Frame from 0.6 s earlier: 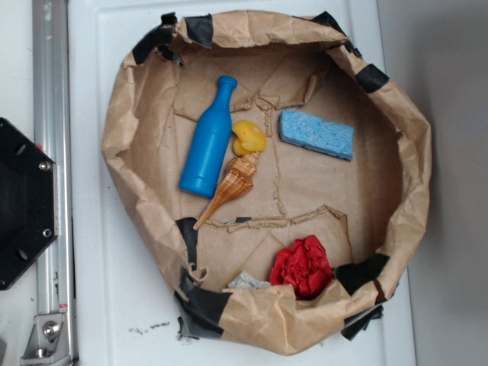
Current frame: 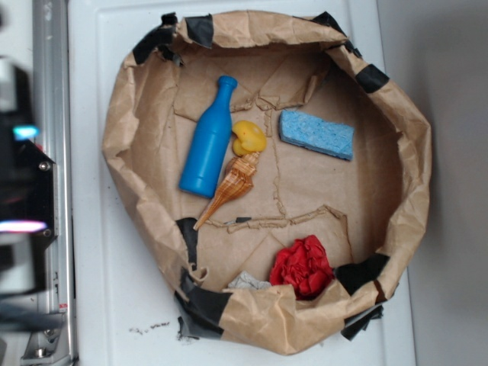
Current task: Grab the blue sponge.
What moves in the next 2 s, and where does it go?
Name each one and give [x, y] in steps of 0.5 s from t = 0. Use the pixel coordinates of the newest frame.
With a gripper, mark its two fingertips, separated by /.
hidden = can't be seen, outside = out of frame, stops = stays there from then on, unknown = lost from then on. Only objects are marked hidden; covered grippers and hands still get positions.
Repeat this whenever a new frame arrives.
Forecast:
black robot gripper: outside [247, 88]/[238, 194] [322, 103]/[313, 166] [299, 101]/[290, 157] [307, 118]/[297, 159]

